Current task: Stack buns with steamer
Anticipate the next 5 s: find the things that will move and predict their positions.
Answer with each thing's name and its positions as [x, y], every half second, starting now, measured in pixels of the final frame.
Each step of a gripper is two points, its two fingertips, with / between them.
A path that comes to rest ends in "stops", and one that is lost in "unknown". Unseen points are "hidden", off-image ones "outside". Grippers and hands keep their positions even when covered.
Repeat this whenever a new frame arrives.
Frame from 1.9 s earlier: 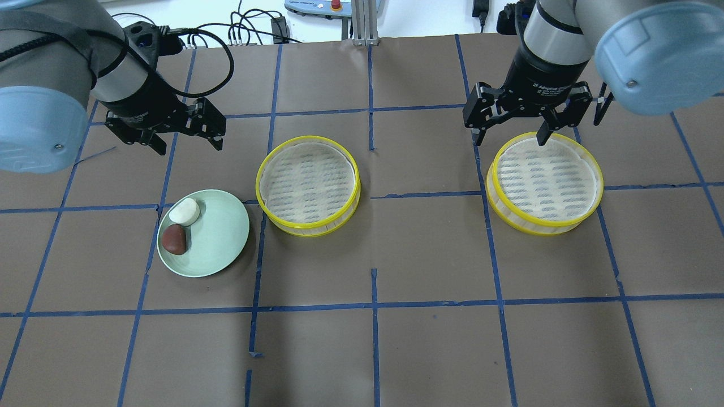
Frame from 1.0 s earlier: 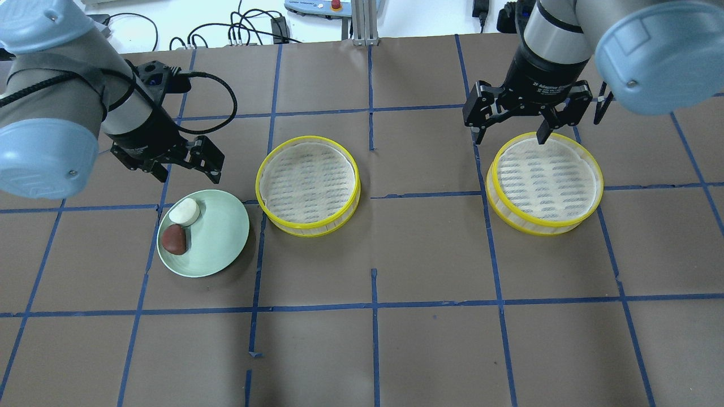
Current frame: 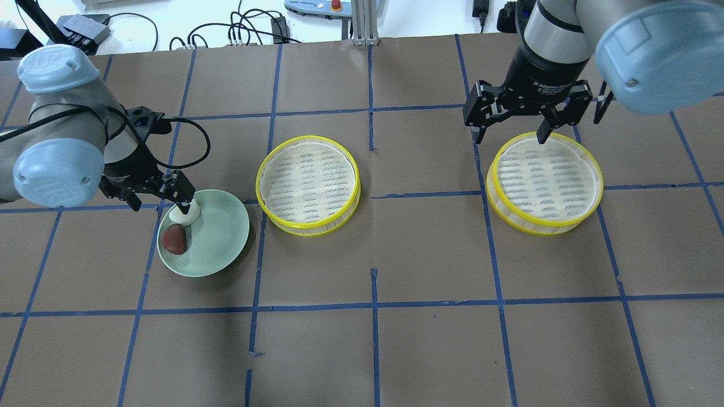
white bun: [184, 211] [184, 212] [183, 213] [183, 213] [180, 210] [184, 197] [241, 177] [294, 168] [309, 165] [329, 165] hidden
yellow-rimmed steamer tray: [545, 183] [545, 183] [545, 183] [545, 183] [545, 183] [545, 183] [545, 183] [545, 177] [538, 147] [482, 135] [404, 144]
robot's left gripper: [147, 209]/[190, 211] [153, 210]/[194, 213] [164, 211]/[201, 214] [174, 211]/[196, 212] [176, 207]/[192, 208] [182, 192]/[187, 192] [241, 172]/[245, 171] [296, 163]/[299, 162] [288, 165]/[315, 162] [281, 167]/[321, 161] [247, 153]/[288, 154]
robot's right gripper: [479, 139]/[537, 139] [485, 132]/[543, 134] [520, 117]/[579, 123] [561, 135]/[618, 145] [567, 169]/[619, 174] [574, 171]/[621, 170] [573, 166]/[609, 165] [587, 167]/[594, 167] [589, 136]/[593, 135] [501, 133]/[505, 133] [433, 152]/[437, 152]

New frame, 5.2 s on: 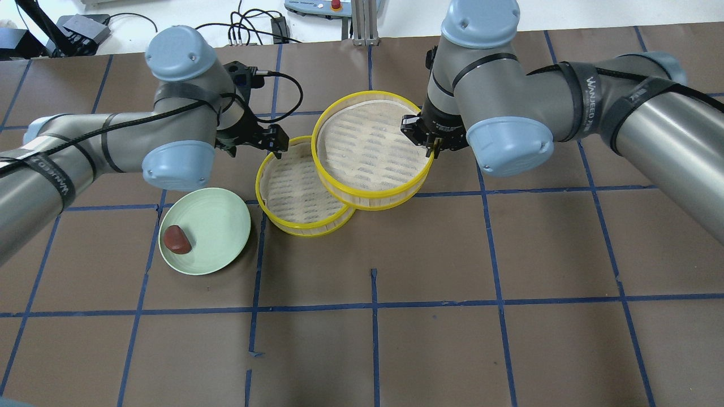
brown bun: [176, 240] [176, 240] [176, 240] [176, 240] [183, 241] [169, 216] [163, 191] [176, 178] [189, 168] [198, 162] [206, 159]
yellow-rimmed steamer tray: [372, 150] [313, 161] [295, 171] [295, 172] [301, 171] stops
robot's left gripper: [221, 155]/[262, 158] [176, 195]/[215, 199] [161, 226]/[200, 227] [166, 233]/[199, 233] [178, 231]/[184, 231] [154, 200]/[158, 200] [160, 182]/[164, 183] [177, 165]/[180, 165] [191, 155]/[194, 156] [197, 152]/[199, 152] [206, 146]/[209, 147]
robot's right gripper: [425, 154]/[429, 155] [372, 161]/[377, 161] [346, 171]/[351, 171] [350, 168]/[354, 168] [356, 168]/[360, 168] [354, 166]/[358, 166] [354, 168]/[358, 168] [353, 169]/[357, 169] [352, 169]/[359, 169] [355, 163]/[364, 163] [362, 137]/[398, 140]

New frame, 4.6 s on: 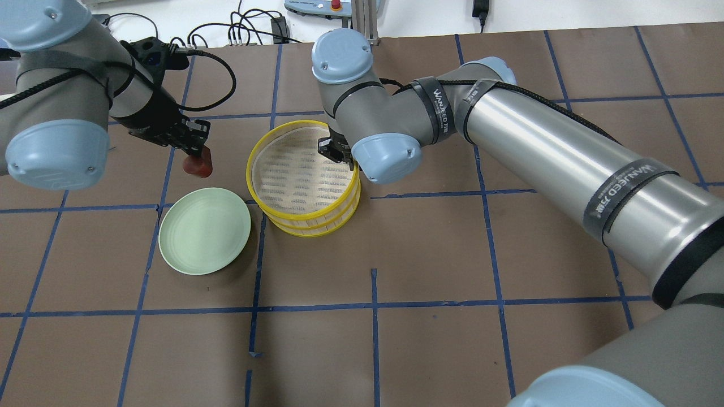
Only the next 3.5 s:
brown bun: [198, 162] [208, 158] [229, 160] [251, 163] [270, 164] stops
robot's left gripper: [198, 151]/[201, 151] [211, 146]/[214, 146] [242, 150]/[245, 149] [280, 146]/[291, 144] [263, 144]/[306, 135] [204, 134]/[252, 131] [141, 143]/[196, 142] [137, 145]/[193, 142]
robot's right gripper: [356, 158]/[369, 158] [380, 132]/[418, 135] [459, 139]/[505, 140] [477, 162]/[527, 163] [484, 145]/[543, 142] [480, 138]/[543, 134] [474, 135]/[537, 132] [474, 131]/[537, 130]

